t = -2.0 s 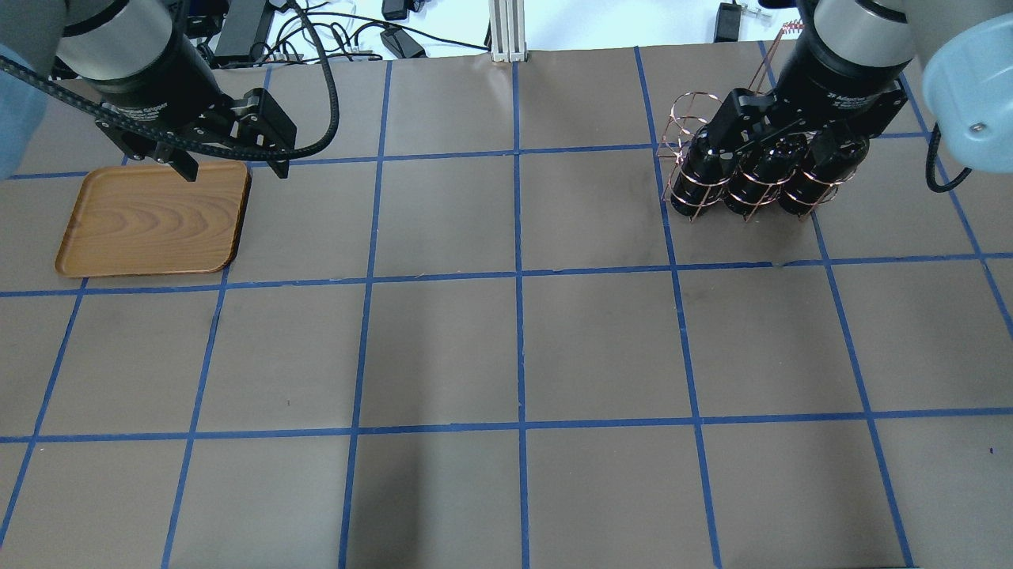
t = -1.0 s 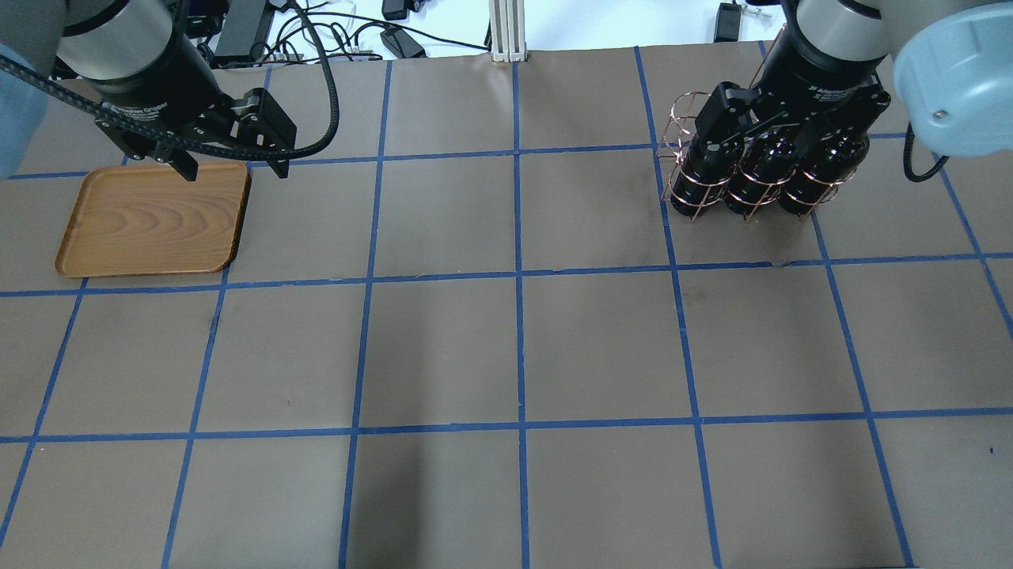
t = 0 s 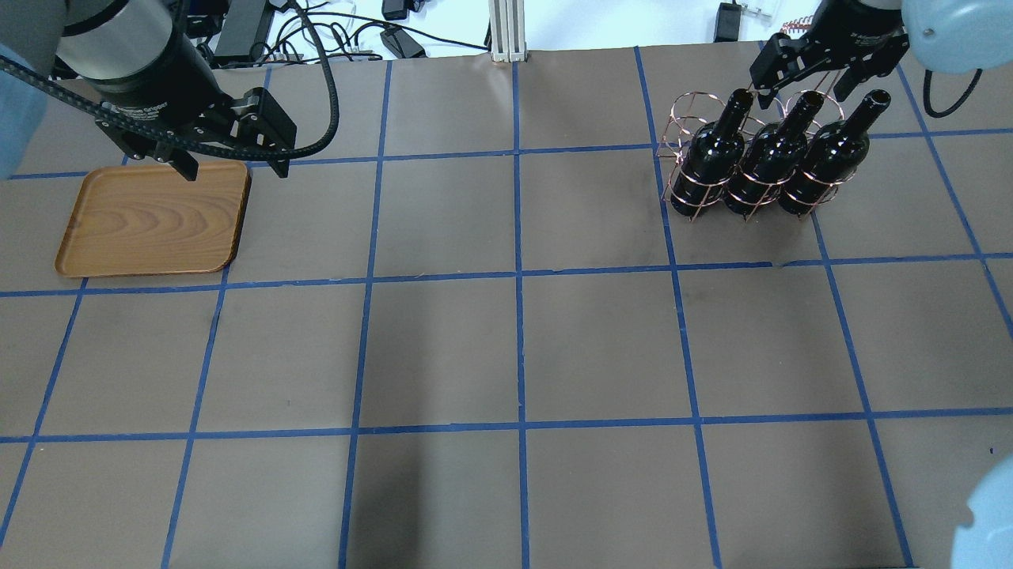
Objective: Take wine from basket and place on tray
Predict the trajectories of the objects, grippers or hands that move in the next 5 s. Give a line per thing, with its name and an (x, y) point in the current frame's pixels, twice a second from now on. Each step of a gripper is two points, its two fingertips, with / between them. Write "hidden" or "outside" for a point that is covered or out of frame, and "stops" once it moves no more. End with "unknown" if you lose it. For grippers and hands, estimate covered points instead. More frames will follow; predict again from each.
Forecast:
dark wine bottle: (771, 158) (771, 158) (771, 158) (771, 158) (771, 158) (771, 158) (771, 158) (770, 156) (771, 153) (776, 146) (785, 140)
robot's right gripper: (766, 100)/(839, 93) (778, 102)/(848, 98) (771, 114)/(836, 112) (768, 121)/(826, 120) (777, 125)/(817, 124) (784, 126)/(810, 125) (785, 125)/(811, 125) (787, 121)/(813, 121) (791, 118)/(817, 118) (797, 114)/(824, 114) (811, 104)/(839, 103)

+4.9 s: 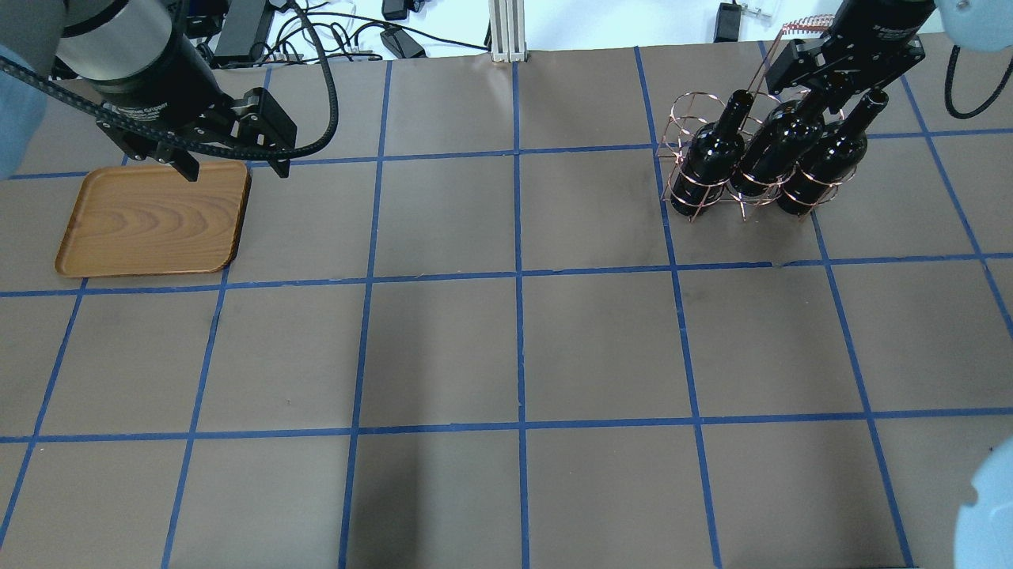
dark wine bottle: (782, 141) (799, 134) (810, 136) (782, 166) (718, 198) (642, 217) (567, 235) (518, 256) (474, 276) (435, 294) (415, 302)
robot's left gripper: (199, 176)/(282, 172) (199, 176)/(282, 172) (199, 176)/(282, 172) (198, 176)/(281, 172) (198, 176)/(281, 173) (196, 176)/(280, 172) (193, 175)/(277, 172) (177, 170)/(260, 171) (159, 166)/(241, 169) stops
robot's right gripper: (807, 106)/(835, 105) (829, 94)/(859, 93) (844, 85)/(877, 83) (816, 116)/(848, 115) (734, 156)/(765, 157) (653, 178)/(683, 180) (563, 198)/(591, 201) (497, 235)/(524, 238) (455, 257)/(482, 262) (419, 269)/(445, 274) (400, 280)/(426, 286)

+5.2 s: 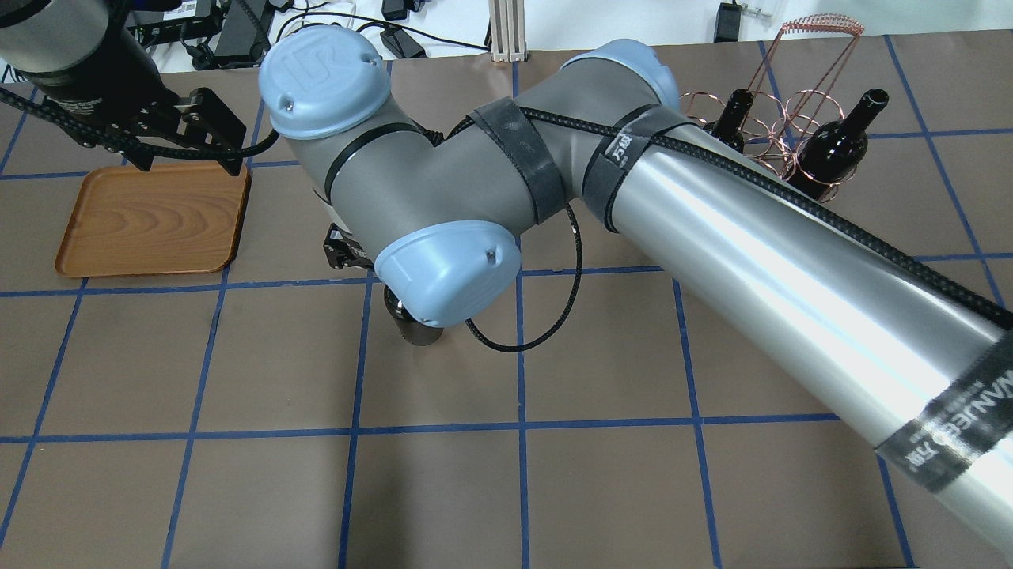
robot's left gripper: (152, 166)/(233, 170) (115, 165)/(193, 174) (99, 170)/(176, 180) (90, 171)/(166, 181) (89, 171)/(165, 181) (103, 170)/(182, 178) (198, 186)/(280, 185) (305, 232)/(385, 225) (346, 270)/(420, 266) (350, 285)/(418, 283) (354, 281)/(416, 279)
robot's right gripper: (397, 284)/(424, 289) (391, 295)/(418, 300) (392, 301)/(418, 305) (380, 303)/(422, 310) (350, 281)/(427, 294) (421, 222)/(506, 229) (603, 159)/(690, 157) (705, 126)/(794, 123) (714, 126)/(803, 122) (712, 134)/(802, 131) (679, 132)/(769, 133)

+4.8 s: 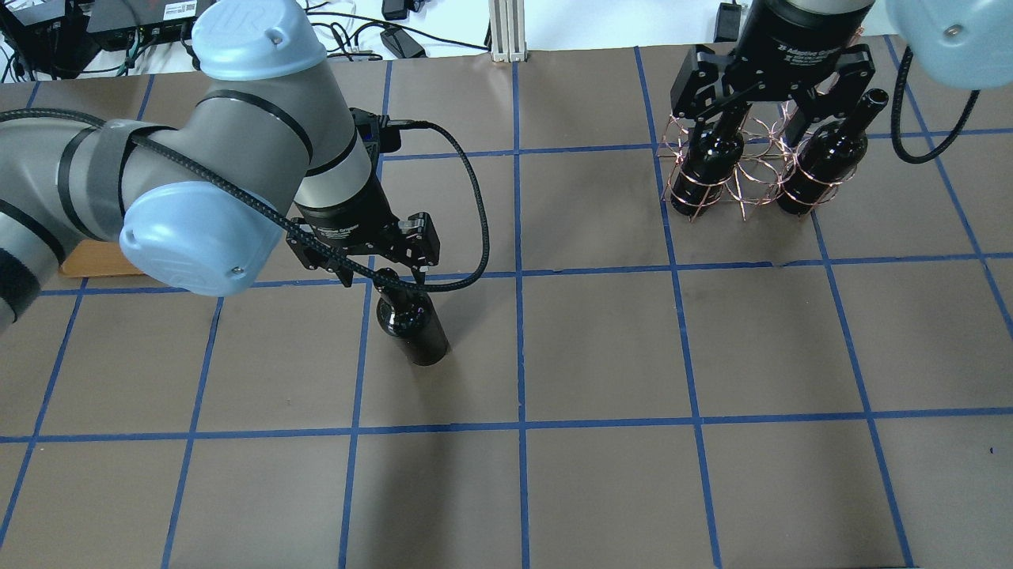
dark wine bottle: (411, 321) (411, 321) (411, 321) (411, 321) (403, 308) (343, 253) (242, 208) (150, 172) (114, 179) (103, 183) (112, 187)
robot's left gripper: (350, 283)/(417, 281) (358, 282)/(415, 280) (365, 286)/(410, 284) (379, 288)/(402, 287) (373, 275)/(395, 275) (310, 214)/(333, 215) (186, 160)/(210, 159) (84, 123)/(106, 124) (43, 132)/(63, 134) (36, 138)/(56, 140) (46, 142)/(65, 143)
robot's right gripper: (696, 138)/(787, 139) (671, 123)/(760, 124) stops

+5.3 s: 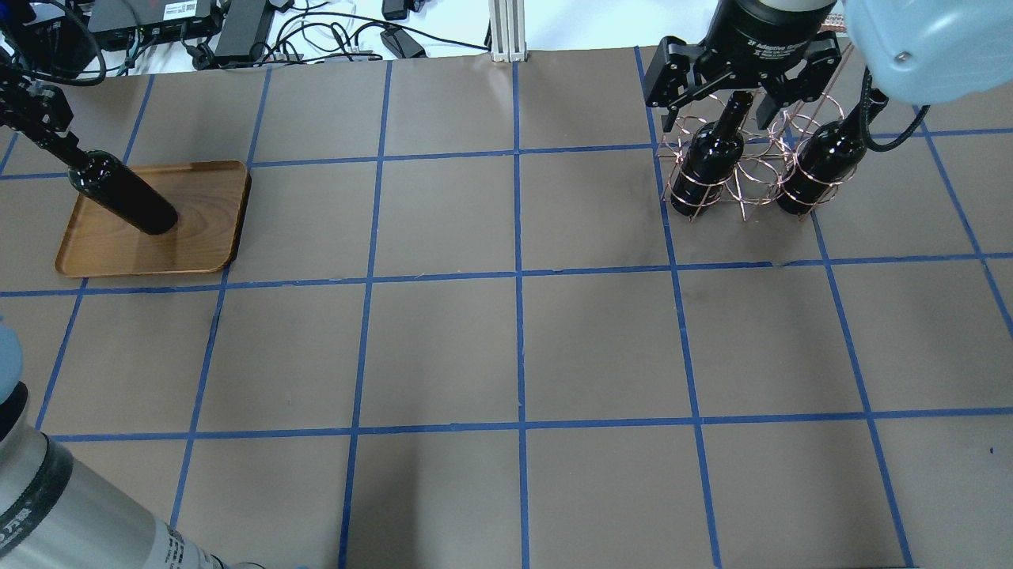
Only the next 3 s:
robot's left gripper: (47, 144)/(69, 145) (30, 136)/(73, 140) outside/(52, 128) (17, 111)/(98, 110) (150, 132)/(233, 128) (201, 170)/(286, 165) (216, 189)/(301, 186)

